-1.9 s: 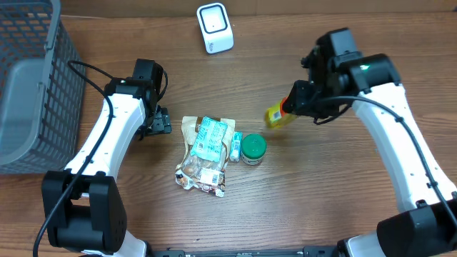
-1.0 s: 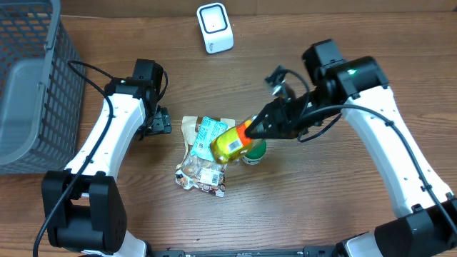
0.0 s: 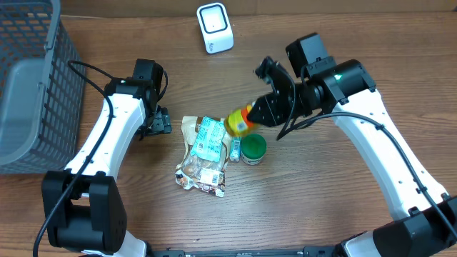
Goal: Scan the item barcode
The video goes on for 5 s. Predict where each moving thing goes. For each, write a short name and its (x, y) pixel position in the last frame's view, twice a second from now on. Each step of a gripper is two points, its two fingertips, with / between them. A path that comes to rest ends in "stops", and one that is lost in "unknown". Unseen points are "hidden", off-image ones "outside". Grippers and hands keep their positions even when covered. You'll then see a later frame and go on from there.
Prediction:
yellow liquid bottle: (244, 119) (255, 68) (240, 41) (216, 11) hidden (211, 5) (211, 5) hidden hidden (358, 81) (361, 111)
robot's right gripper: (252, 115)/(260, 112) (264, 65)/(275, 60) (242, 39)/(250, 33) (216, 21)/(222, 13) (213, 9)/(218, 1) (214, 19)/(217, 10) (214, 20)/(217, 11) (214, 16)/(219, 7) outside (345, 53)/(356, 55) (362, 102)/(372, 106)

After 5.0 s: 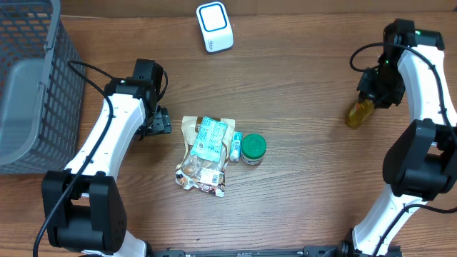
robot's right gripper: (362, 102)/(372, 106) (351, 98)/(384, 113) (360, 69)/(395, 86) (289, 76)/(325, 84) (245, 98)/(282, 99) (243, 124)/(278, 126) (242, 126)/(272, 133) (250, 132)/(274, 148) (244, 135)/(268, 153) (241, 129)/(268, 151) (240, 129)/(267, 150)

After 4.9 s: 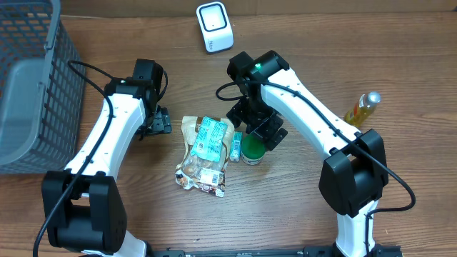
green-lidded jar: (253, 149) (253, 149) (253, 149) (253, 149) (253, 149) (253, 149) (253, 150) (254, 149) (259, 145) (271, 135) (273, 132)
robot's right gripper: (240, 129)/(267, 150) (241, 129)/(267, 150) (246, 134)/(266, 150) (246, 134)/(266, 150) (243, 137)/(264, 152) (246, 142)/(267, 157) (243, 143)/(270, 161) (247, 143)/(265, 155) (255, 139)/(271, 149) (266, 129)/(283, 138) (263, 125)/(279, 134)

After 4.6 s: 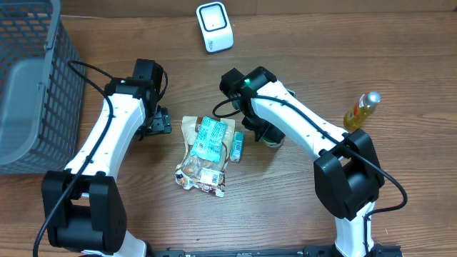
green-lidded jar: (273, 133) (273, 132) (272, 130) (271, 129) (272, 129) (270, 128) (267, 127) (257, 127) (256, 122) stops
robot's right gripper: (266, 129)/(282, 137) (261, 124)/(282, 135) (261, 123)/(291, 136) (264, 120)/(298, 126) (261, 123)/(286, 127) (261, 122)/(283, 126) (261, 122)/(281, 124) (247, 124)/(266, 120) (247, 117)/(266, 112) (242, 118)/(272, 110) (241, 116)/(274, 114)

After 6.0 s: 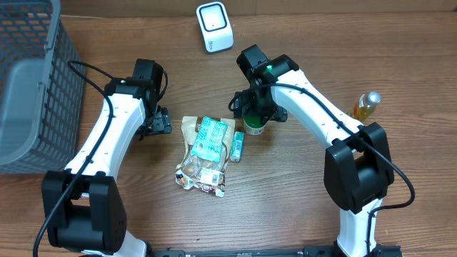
green-lidded jar: (255, 120) (255, 120) (255, 120) (256, 120) (257, 121) (258, 110) (259, 94) (257, 93) hidden hidden hidden
robot's right gripper: (241, 116)/(271, 118) (239, 114)/(270, 117) (241, 120)/(269, 123) (244, 124)/(269, 126) (248, 124)/(267, 126) (246, 99)/(268, 100) (248, 96)/(271, 96) (243, 88)/(266, 85) (222, 47)/(245, 44) outside outside

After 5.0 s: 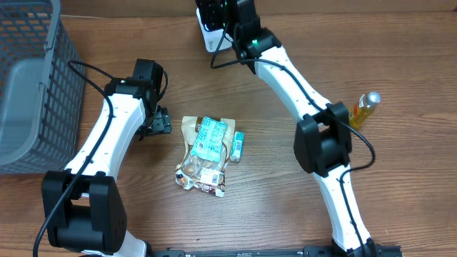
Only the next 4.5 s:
green-lidded jar: hidden (215, 5) (214, 9) (213, 13) (216, 24) (222, 32) (256, 75) (266, 92) (281, 110) (312, 116)
robot's right gripper: outside (208, 7)/(227, 5) (209, 17)/(227, 15) (208, 20)/(226, 18) (211, 34)/(229, 32) (218, 37)/(236, 36) (245, 76)/(266, 73) (260, 101)/(282, 97) (272, 113)/(293, 111) (302, 118)/(323, 119)

